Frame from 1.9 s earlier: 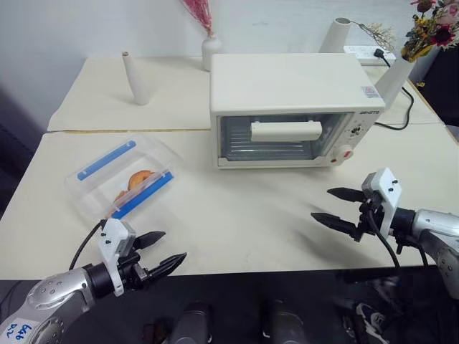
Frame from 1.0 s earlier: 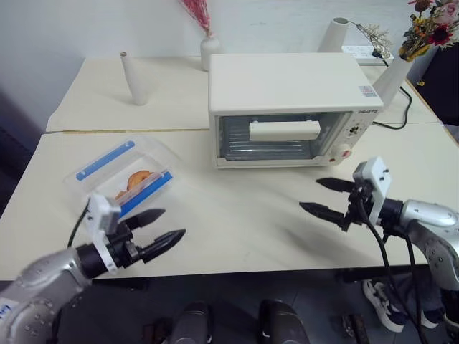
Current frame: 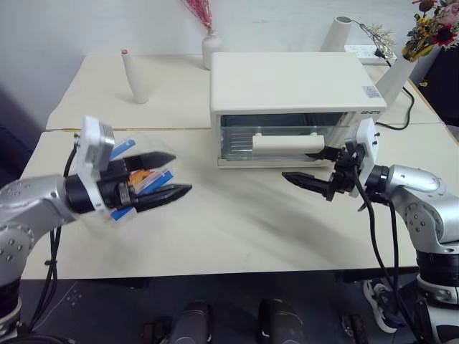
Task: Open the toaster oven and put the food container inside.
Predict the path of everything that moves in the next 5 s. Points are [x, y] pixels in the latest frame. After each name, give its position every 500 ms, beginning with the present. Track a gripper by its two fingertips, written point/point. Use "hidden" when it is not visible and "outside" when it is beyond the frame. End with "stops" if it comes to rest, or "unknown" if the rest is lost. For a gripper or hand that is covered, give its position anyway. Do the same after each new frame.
clear food container with blue clips: [124, 179] [124, 179] [124, 179] [124, 179] [124, 179] [124, 179] [124, 179] [124, 179] [124, 179] [121, 186] [165, 191]
glass oven door with white handle: [282, 144] [281, 157] [280, 157] [284, 172] [279, 189] stops
left gripper: [176, 157]/[192, 186] [204, 120]/[211, 133] [229, 134]/[230, 138] [230, 161]/[231, 164] [236, 183]/[236, 186] [165, 191]/[167, 195] [75, 195]/[78, 200] [71, 204]/[73, 210] [85, 199]/[87, 207] [79, 198]/[82, 202] [125, 182]/[125, 185]
right gripper: [303, 153]/[282, 173] [298, 171]/[278, 193] [298, 171]/[278, 193] [332, 185]/[315, 210] [340, 160]/[324, 191] [325, 156]/[313, 187] [303, 156]/[295, 187] [294, 155]/[286, 188] [297, 156]/[286, 189] [300, 156]/[290, 189] [307, 164]/[297, 194]

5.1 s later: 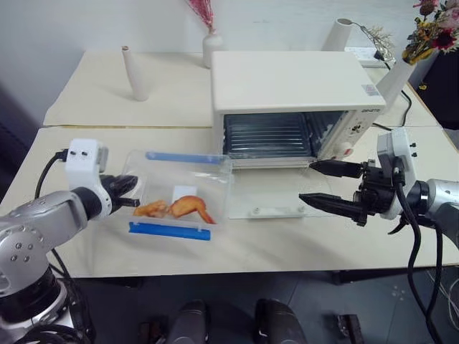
clear food container with blue clips: [176, 192] [232, 193] [259, 193] [266, 193] [266, 193] [266, 192] [263, 191] [262, 183] [271, 165] [278, 148] [280, 148]
left gripper: [137, 178]/[137, 181] [192, 170]/[192, 172] [223, 165]/[223, 168] [236, 156]/[236, 159] [232, 133]/[232, 137] [202, 132]/[202, 135] [204, 171]/[204, 174] [209, 201]/[208, 205] [224, 186]/[224, 189] [237, 171]/[237, 174] [240, 196]/[240, 200]
right gripper: [308, 166]/[298, 196] [325, 170]/[312, 199] [337, 171]/[320, 201] [353, 170]/[333, 199] [352, 176]/[334, 200] [325, 194]/[320, 206] [298, 218]/[295, 225] [282, 229]/[281, 231] [287, 201]/[286, 204] [291, 175]/[290, 178] [288, 185]/[287, 188]

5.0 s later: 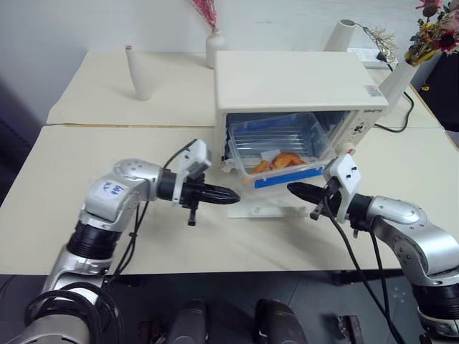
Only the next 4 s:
clear food container with blue clips: [280, 148] [275, 137] [272, 127] [271, 124] [271, 127] [271, 126] [269, 124] stops
glass oven door with white handle: [278, 193] [278, 193] [272, 188] [268, 186] [268, 186] [267, 180] [271, 154] [274, 129] [273, 128]
left gripper: [240, 196]/[240, 200] [252, 170]/[252, 173] [249, 146]/[250, 149] [238, 137]/[240, 140] [203, 145]/[204, 155] [178, 162]/[176, 199] [180, 158]/[179, 196] [175, 150]/[176, 188] [156, 139]/[162, 173]
right gripper: [288, 185]/[287, 188] [296, 173]/[296, 176] [293, 158]/[292, 161] [294, 160]/[294, 163] [307, 199]/[306, 202] [307, 213]/[306, 216] [312, 171]/[311, 174] [329, 141]/[325, 147] [380, 146]/[362, 171]

